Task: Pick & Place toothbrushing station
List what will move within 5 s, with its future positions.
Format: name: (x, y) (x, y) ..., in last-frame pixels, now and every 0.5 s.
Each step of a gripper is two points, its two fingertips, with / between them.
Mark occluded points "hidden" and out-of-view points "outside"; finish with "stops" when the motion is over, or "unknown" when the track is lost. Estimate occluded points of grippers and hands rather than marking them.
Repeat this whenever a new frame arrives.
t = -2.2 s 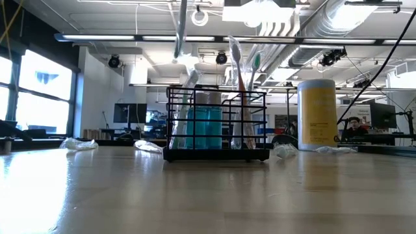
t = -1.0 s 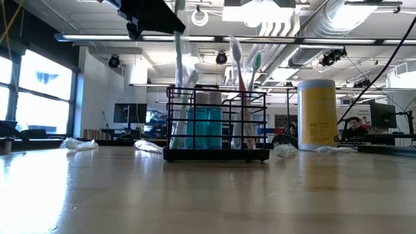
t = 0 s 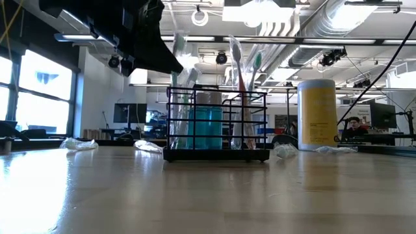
wrapped toothbrush with grey bristles: (177, 86) (178, 90) (180, 94) (179, 96) (178, 98) stops
wrapped green and white toothbrush: (79, 144) (79, 144) (79, 144) (79, 144) (79, 144) (79, 144) (79, 144) (79, 144) (79, 144) (84, 144) (97, 120)
robot's left gripper: (180, 62)/(180, 61) (183, 75)/(183, 74) (181, 77)/(185, 72) (178, 66)/(184, 56) (168, 44)/(174, 37) (123, 42)/(131, 41) (61, 72)/(74, 77) (69, 117)/(82, 119) (64, 142)/(79, 142) (63, 146)/(69, 147) (76, 127)/(77, 127)

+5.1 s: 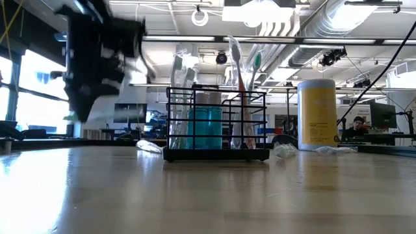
robot's left gripper: (78, 113)/(78, 113) (134, 8)/(134, 8) outside outside outside outside outside outside outside outside outside
robot's right gripper: outside outside outside outside/(270, 6) outside outside/(249, 2) outside/(245, 10) outside/(245, 10) outside/(246, 8) stops

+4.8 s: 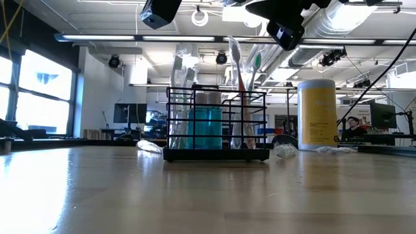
wrapped green and white toothbrush: hidden (296, 35) (297, 39) (297, 45) (296, 39) (292, 17) (279, 17) (257, 47) (251, 63) (245, 78) (243, 86)
robot's left gripper: outside outside outside outside outside outside (149, 10)/(147, 9) (152, 13)/(142, 7) (157, 6)/outside (171, 28)/(158, 20) (177, 48)/(164, 40)
robot's right gripper: outside/(247, 7) outside (256, 6)/(255, 9) (255, 4)/(253, 7) (257, 2)/(256, 5) outside outside (251, 7)/(251, 9) (238, 39)/(238, 40) (234, 61)/(234, 62) (235, 79)/(235, 80)

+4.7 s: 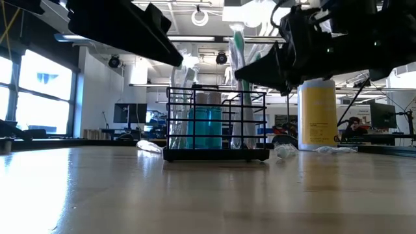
wrapped pale green toothbrush: (285, 151) (285, 151) (285, 151) (285, 151) (285, 151) (285, 151) (286, 151) (312, 152) (340, 92) (358, 26) (342, 3)
robot's left gripper: (178, 49)/(166, 43) (176, 47)/(163, 40) (175, 48)/(161, 40) (173, 52)/(158, 45) (173, 52)/(158, 45) (173, 52)/(158, 45) (173, 53)/(158, 46) (169, 55)/(155, 44) (166, 60)/(151, 49) (199, 28)/(188, 25) outside
robot's right gripper: (234, 74)/(235, 75) (235, 82)/(236, 84) (238, 72)/(238, 80) (283, 55)/(272, 63) (298, 109)/(283, 102) (283, 145)/(271, 135) (290, 165)/(276, 156) (288, 164)/(287, 164) (323, 160)/(323, 160) outside outside

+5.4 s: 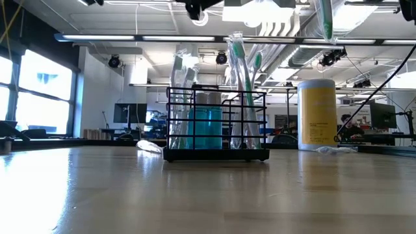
wrapped pale green toothbrush: (322, 3) (301, 6) (287, 7) (288, 8) (292, 11) (274, 13) (241, 15) (211, 25) (183, 50) (172, 68) (172, 79)
robot's left gripper: outside outside outside outside outside outside outside outside (171, 18)/(172, 18) (173, 45)/(173, 44) (172, 58)/(172, 57)
robot's right gripper: outside outside outside outside outside outside outside outside outside stops

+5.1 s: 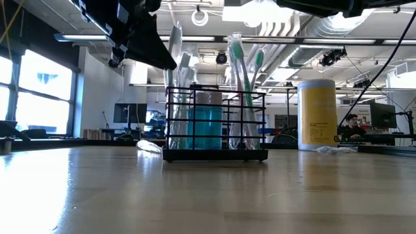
wrapped pale green toothbrush: (172, 81) (174, 93) stops
robot's left gripper: (172, 59)/(172, 58) (175, 75)/(176, 75) (172, 78)/(176, 75) (172, 60)/(176, 54) (141, 38)/(140, 29) (17, 79)/(20, 72) outside outside outside outside outside
robot's right gripper: outside/(277, 0) outside/(277, 3) outside/(277, 4) outside/(277, 4) (283, 2)/(277, 6) (275, 10)/(270, 15) (277, 14)/(269, 21) (283, 6)/(271, 16) (284, 5)/(271, 15) (283, 4)/(271, 14) outside/(271, 10)

